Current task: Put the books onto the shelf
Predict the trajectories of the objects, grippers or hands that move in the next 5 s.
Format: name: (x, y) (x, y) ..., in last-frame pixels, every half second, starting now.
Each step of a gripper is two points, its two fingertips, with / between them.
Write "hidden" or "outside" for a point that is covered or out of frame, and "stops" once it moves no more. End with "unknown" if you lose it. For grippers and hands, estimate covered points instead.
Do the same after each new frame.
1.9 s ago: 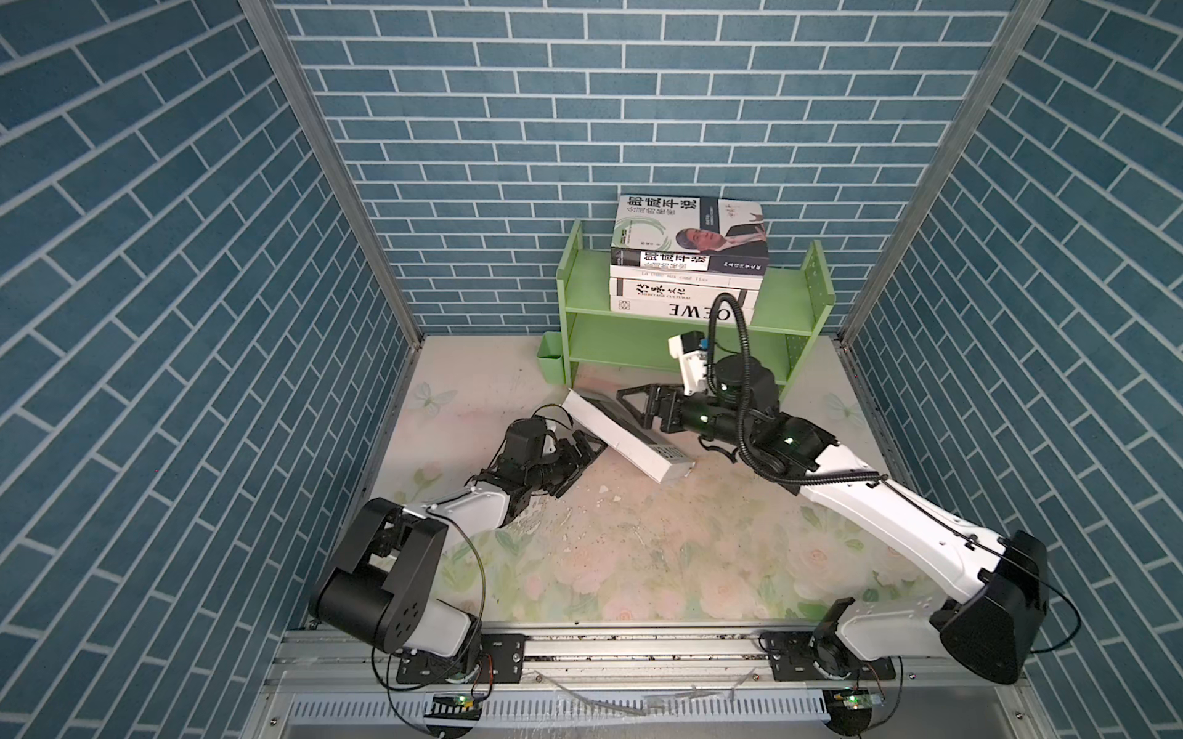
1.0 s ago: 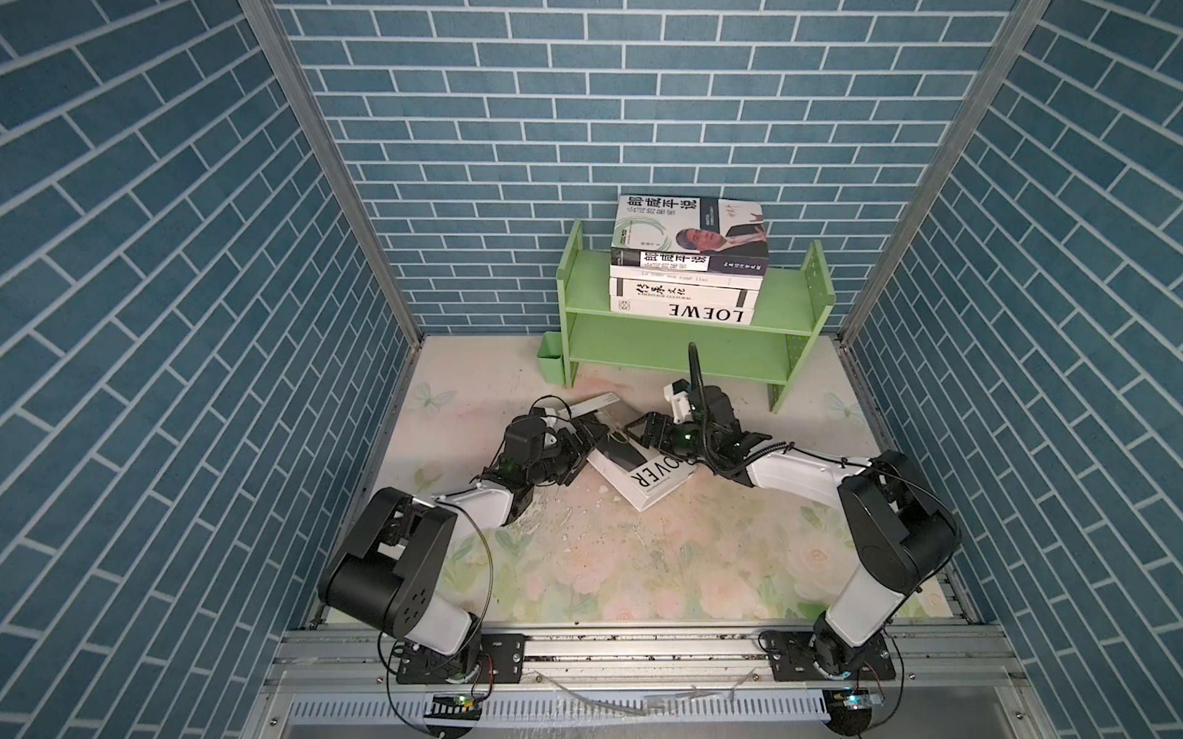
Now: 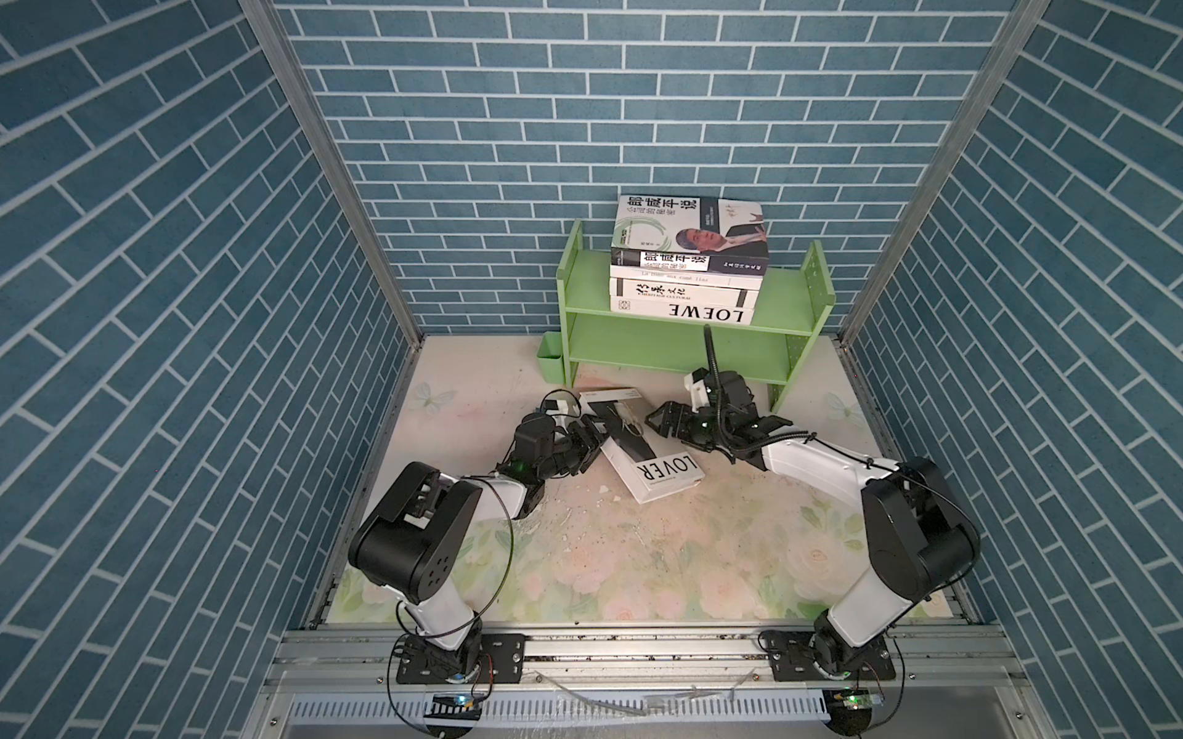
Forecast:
white LOVER book: (640, 445) (638, 445) (632, 443) (626, 444) (625, 443) (629, 435) (643, 429) (649, 434) (652, 435) (656, 432) (660, 423)
robot's left gripper: (605, 444)/(618, 423) (612, 445)/(625, 425) (618, 450)/(634, 429) (616, 456)/(628, 442) (609, 452)/(621, 443) (612, 442)/(623, 434) (622, 437)/(631, 430) (629, 440)/(635, 432) (633, 441)/(638, 433) (636, 435)/(642, 425) (638, 426)/(647, 412)
robot's right gripper: (648, 419)/(674, 430) (656, 428)/(680, 441) (638, 431)/(659, 442) (638, 433)/(659, 444) (644, 424)/(667, 436) (679, 396)/(700, 408) (696, 390)/(698, 395) (693, 394)/(691, 401) (699, 384)/(694, 395) (699, 379)/(693, 391) (701, 374)/(695, 384)

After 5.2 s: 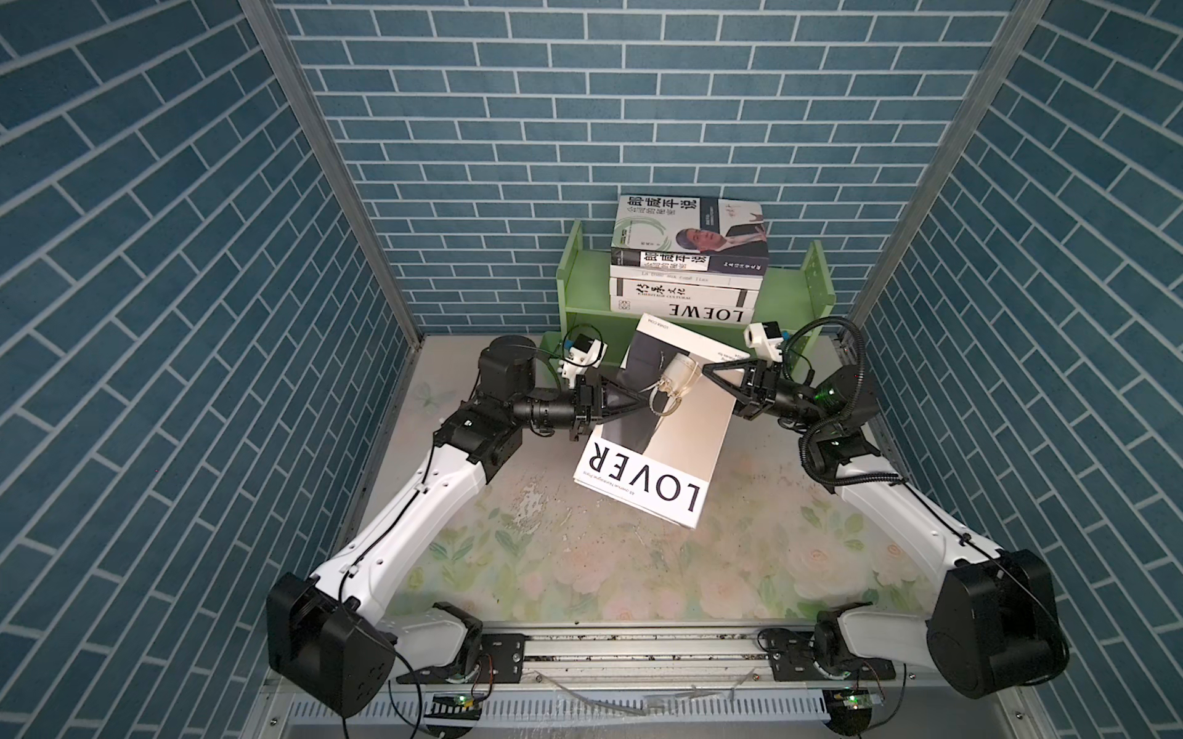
white LOVER book: (662, 419) (667, 382) (701, 279) (727, 230) (737, 218) (732, 207) (725, 192) (688, 189) (679, 183) (682, 182) (691, 191)
robot's left gripper: (639, 419)/(648, 404) (596, 368)/(605, 347) (543, 330)/(558, 309) (593, 306)/(609, 286) (634, 277)/(651, 256) (658, 262)/(669, 244) (663, 227)/(670, 213) (617, 193)/(618, 177) (611, 191)/(611, 176) (621, 193)/(622, 178) (632, 205)/(635, 190)
robot's right gripper: (704, 369)/(698, 378) (716, 337)/(710, 347) (766, 255)/(757, 267) (796, 226)/(787, 240) (800, 217)/(792, 233) (787, 216)/(780, 233) (791, 193)/(782, 213) (761, 217)/(769, 244) (762, 203)/(777, 225) (763, 207)/(786, 224) (771, 189)/(799, 204)

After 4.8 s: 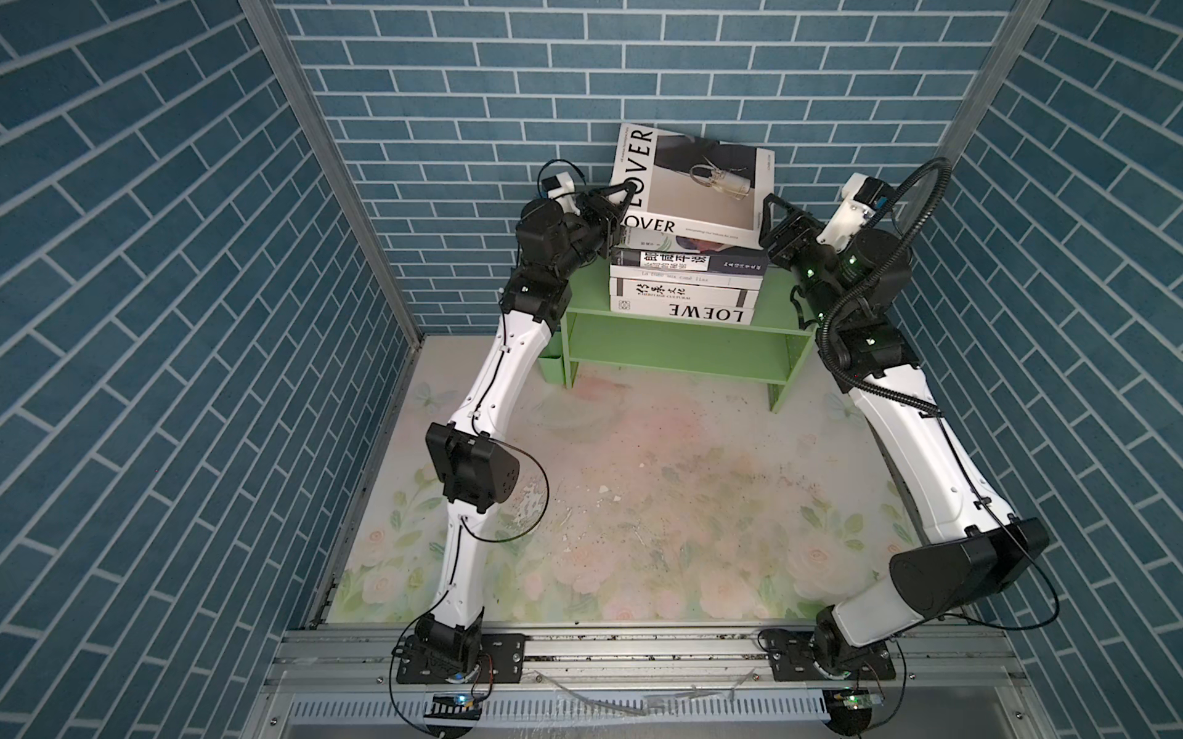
white LOVER book: (691, 187) (690, 196) (690, 206) stops
robot's left gripper: (631, 199)/(633, 184) (632, 208)/(635, 193) (633, 219)/(639, 191) (623, 221)/(632, 183) (593, 213)/(604, 175) (597, 219)/(616, 187) (609, 227)/(630, 197) (611, 224)/(631, 194) (612, 218)/(631, 188) stops
robot's right gripper: (770, 198)/(797, 213) (757, 194)/(786, 208) (749, 207)/(780, 217) (753, 217)/(785, 227) (754, 219)/(786, 229) (746, 214)/(784, 222) (747, 199)/(789, 206) (734, 221)/(775, 228) (727, 226)/(766, 232) stops

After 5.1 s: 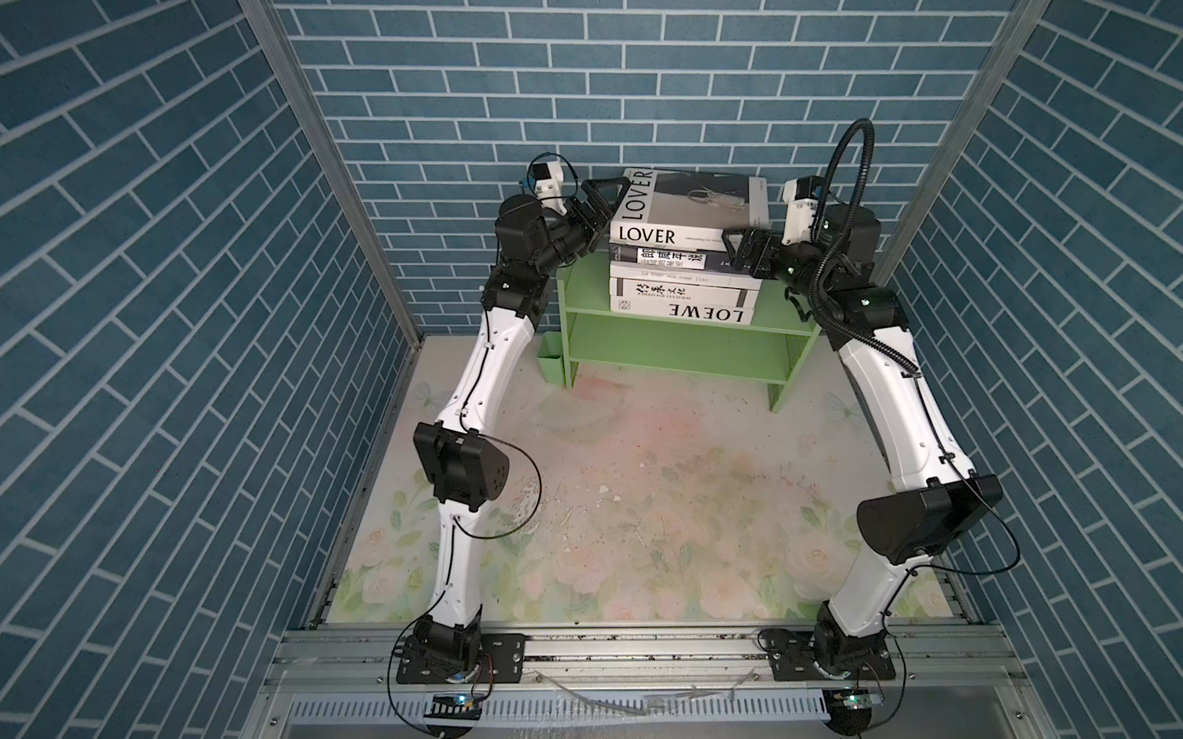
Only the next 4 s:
robot's left gripper: (612, 210)/(627, 181) (565, 214)/(580, 184) (471, 348)/(514, 329) (436, 449)/(485, 436) (441, 449)/(488, 440) (453, 436)/(499, 432) stops
robot's right gripper: (723, 234)/(763, 238) (767, 251)/(820, 256) (810, 401)/(867, 411) (835, 459)/(888, 478) (816, 445)/(863, 462) (802, 436)/(848, 449) stops

